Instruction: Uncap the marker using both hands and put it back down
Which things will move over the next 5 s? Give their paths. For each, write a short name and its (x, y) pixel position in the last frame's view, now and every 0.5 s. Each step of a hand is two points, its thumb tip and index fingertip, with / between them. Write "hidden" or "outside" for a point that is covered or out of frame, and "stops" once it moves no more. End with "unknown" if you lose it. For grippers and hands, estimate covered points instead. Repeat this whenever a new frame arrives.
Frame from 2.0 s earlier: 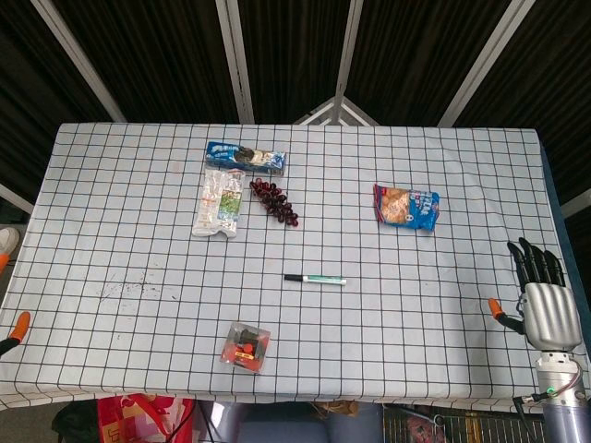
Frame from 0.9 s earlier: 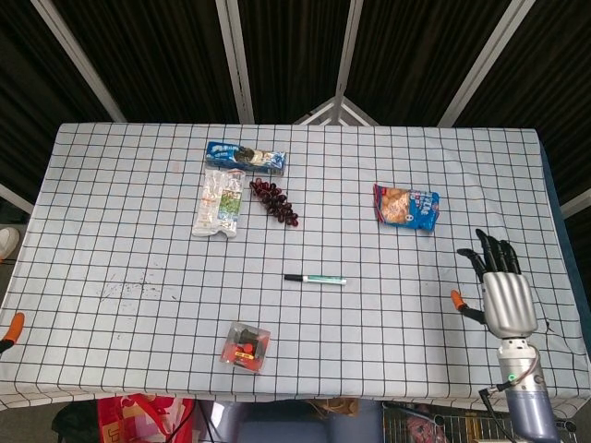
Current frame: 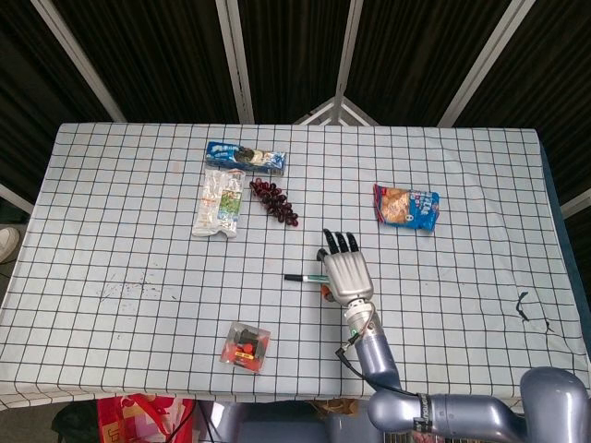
green and white marker: (320, 280) (320, 280) (320, 280) (321, 280) (323, 280) (321, 279) (322, 271) (321, 254) (304, 228) (273, 234) (248, 240)
black marker cap: (294, 278) (294, 278) (294, 278) (294, 278) (295, 279) (293, 277) (291, 270) (288, 254) (268, 229) (237, 238) (211, 244)
left robot hand: outside outside outside outside (1, 320)/(0, 265) (2, 319)/(0, 263) (14, 313)/(4, 256) (33, 304)/(18, 248) (63, 288)/(54, 234) (90, 270)/(86, 224) (120, 262)/(122, 226)
right robot hand: (324, 286)/(319, 258) (320, 285)/(318, 265) (326, 288)/(325, 273) (329, 285)/(330, 275) (331, 285)/(332, 276) (329, 284)/(330, 274) (331, 276)/(331, 266) (330, 260)/(330, 250) (313, 233)/(313, 223) (284, 238)/(283, 228) (259, 245)/(257, 234)

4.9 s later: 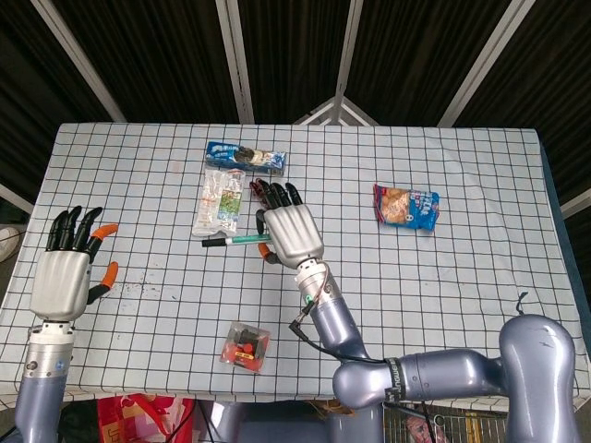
green and white marker: (251, 239) (236, 245) (235, 235) (232, 236) (232, 237) (233, 237) (235, 237) (233, 238) (234, 238) (235, 239) (241, 238)
black marker cap: (214, 243) (199, 249) (196, 238) (193, 240) (193, 241) (194, 241) (197, 240) (194, 241) (195, 241) (196, 243) (186, 244)
left robot hand: (115, 263)/(116, 227) (140, 257)/(144, 224) (163, 256)/(168, 225) (177, 250)/(182, 229) (187, 248)/(190, 233) (193, 246)/(196, 235) (193, 246)/(196, 233) (192, 246)/(195, 233) (193, 245)/(195, 235) (195, 246)/(196, 238) (185, 248)/(187, 240)
right robot hand: (262, 244)/(260, 234) (248, 248)/(246, 238) (245, 240)/(244, 230) (242, 241)/(241, 231) (242, 241)/(241, 231) (243, 242)/(242, 232) (245, 242)/(245, 232) (242, 243)/(242, 233) (243, 243)/(242, 234) (245, 244)/(244, 234) (252, 243)/(250, 233)

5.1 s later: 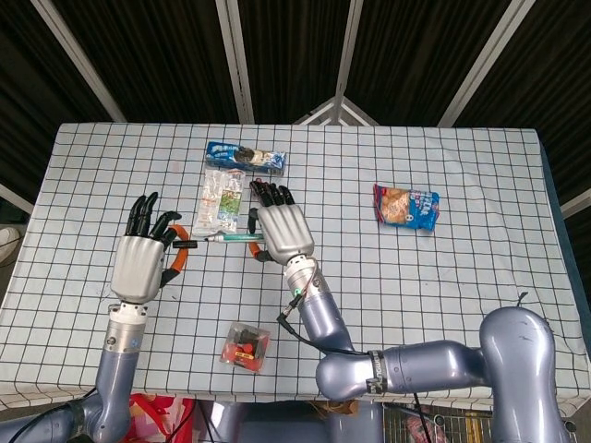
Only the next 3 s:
green and white marker: (242, 238) (290, 247) (316, 259) (316, 259) (318, 262) stops
black marker cap: (185, 245) (153, 261) (144, 271) (144, 265) stops
left robot hand: (184, 248)/(186, 240) (152, 265)/(153, 256) (144, 275)/(143, 263) (141, 277)/(131, 238) (85, 281)/(66, 231) outside outside
right robot hand: (253, 243)/(251, 233) (298, 252)/(298, 243) (324, 266)/(325, 252) (333, 275)/(336, 229) (368, 274)/(376, 217) (476, 281)/(495, 220) (519, 305)/(542, 244)

